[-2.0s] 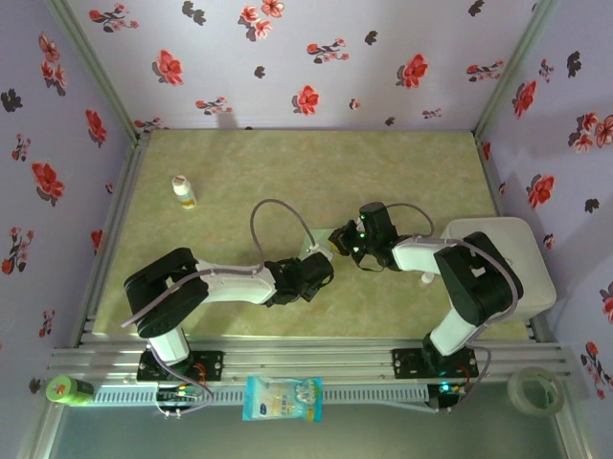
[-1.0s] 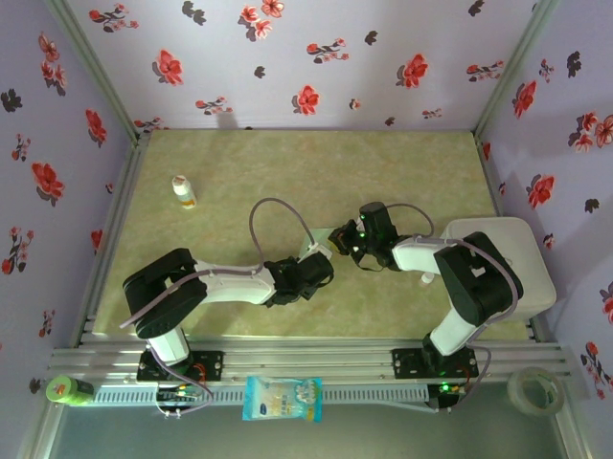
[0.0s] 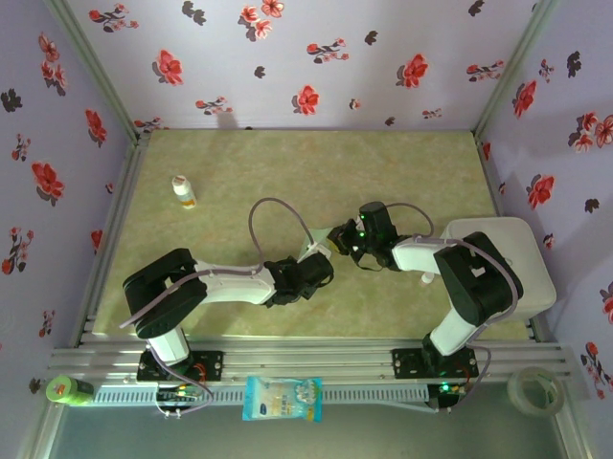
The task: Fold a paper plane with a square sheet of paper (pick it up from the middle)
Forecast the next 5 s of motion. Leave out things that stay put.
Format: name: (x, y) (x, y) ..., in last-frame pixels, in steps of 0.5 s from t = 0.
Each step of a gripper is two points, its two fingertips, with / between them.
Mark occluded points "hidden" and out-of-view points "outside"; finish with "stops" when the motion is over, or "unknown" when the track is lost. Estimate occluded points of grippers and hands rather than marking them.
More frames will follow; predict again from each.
robot's right gripper: (328, 238)/(329, 239) (342, 234)/(349, 241) (346, 237)/(353, 244) (340, 240)/(348, 247) (333, 238)/(342, 248) (332, 243)/(336, 247) (334, 246)/(334, 246) stops

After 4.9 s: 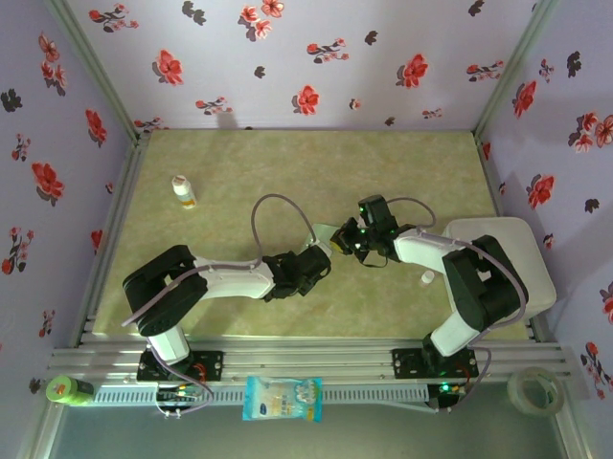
green folded paper: (316, 246) (321, 249) (327, 251) (329, 252) (329, 251) (321, 248) stops
robot's left gripper: (305, 266)/(305, 266) (309, 268)/(309, 268) (314, 270)/(314, 270) (320, 273)/(320, 274) (325, 268)/(325, 268) (314, 270)/(314, 270) (314, 264)/(314, 264) (319, 264)/(319, 264) (312, 266)/(312, 266) (307, 265)/(307, 265) (307, 266)/(308, 266)
robot's right gripper: (333, 242)/(333, 242) (342, 232)/(350, 240) (355, 233)/(364, 243) (348, 241)/(356, 250) (344, 245)/(351, 253) (341, 247)/(348, 254) (327, 246)/(333, 252) (326, 245)/(333, 250) (330, 235)/(338, 244) (330, 233)/(340, 244) (327, 239)/(335, 246)

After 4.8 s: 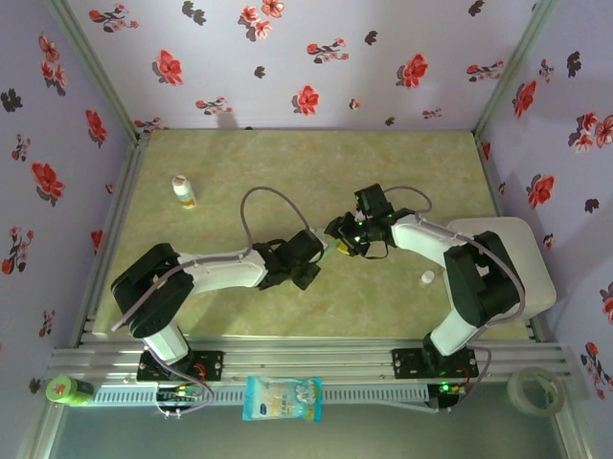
green folded paper: (320, 249) (318, 247) (317, 247) (317, 247) (317, 247) (318, 248) (323, 248) (328, 249) stops
robot's left gripper: (308, 267)/(308, 267) (307, 266)/(309, 268) (303, 261)/(309, 267) (304, 261)/(308, 266) (305, 264)/(305, 264) (308, 267)/(308, 267) (314, 272)/(314, 272) (322, 270)/(322, 270) (323, 271)/(324, 271) stops
robot's right gripper: (327, 236)/(337, 246) (330, 243)/(330, 244) (328, 242)/(328, 242) (328, 242)/(328, 242) (328, 242)/(328, 242) (330, 238)/(336, 244) (351, 233)/(360, 242) (349, 244)/(357, 252) (343, 251)/(347, 255) (342, 259)/(345, 261) (341, 260)/(343, 262)

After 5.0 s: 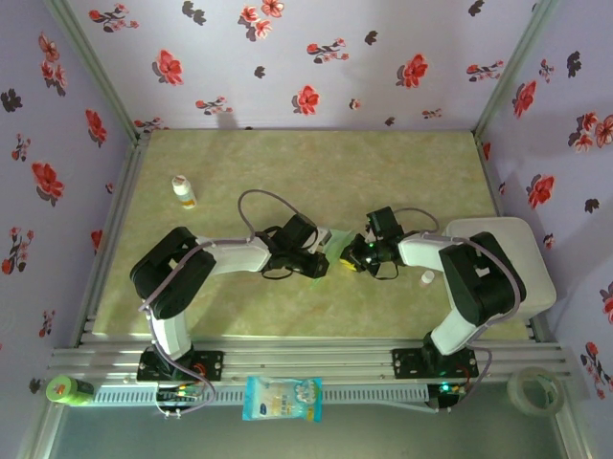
robot's right gripper: (341, 260)/(343, 262) (341, 260)/(343, 262) (341, 260)/(343, 262) (340, 260)/(342, 262) (340, 260)/(342, 262) (340, 260)/(342, 262) (340, 259)/(342, 261) (340, 260)/(342, 261) (343, 246)/(348, 251) (341, 232)/(347, 241) (333, 234)/(340, 243)

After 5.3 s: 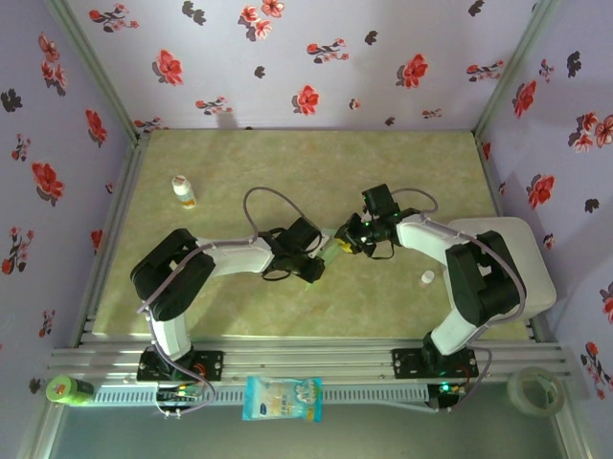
robot's left gripper: (318, 270)/(320, 271) (321, 269)/(323, 270) (321, 272)/(322, 272) (326, 273)/(326, 274) (331, 273)/(331, 273) (330, 271)/(330, 271) (328, 271)/(328, 271) (326, 270)/(326, 270) stops
robot's right gripper: (337, 240)/(340, 244) (339, 243)/(340, 244) (342, 235)/(350, 243) (359, 243)/(368, 252) (352, 245)/(356, 249) (338, 254)/(338, 254) (336, 251)/(337, 252) (330, 249)/(330, 249) (330, 252)/(330, 252) stops

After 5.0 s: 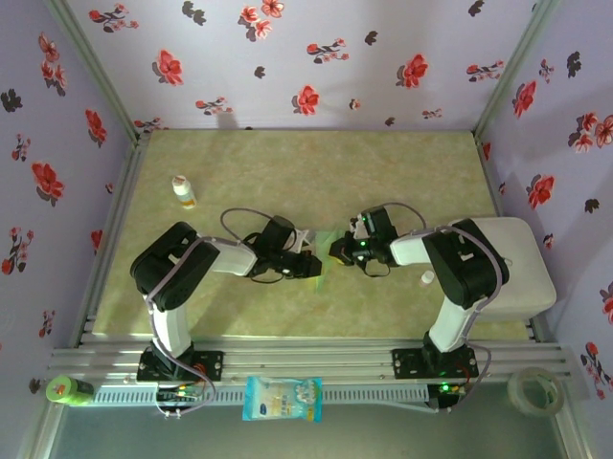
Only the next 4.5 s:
robot's left gripper: (322, 272)/(323, 271) (321, 277)/(323, 276) (321, 279)/(324, 278) (320, 281)/(322, 281) (319, 284)/(322, 284) (320, 287)/(320, 287) (319, 288)/(319, 288) (318, 289)/(318, 289) (316, 283)/(316, 283) (332, 275)/(333, 275)

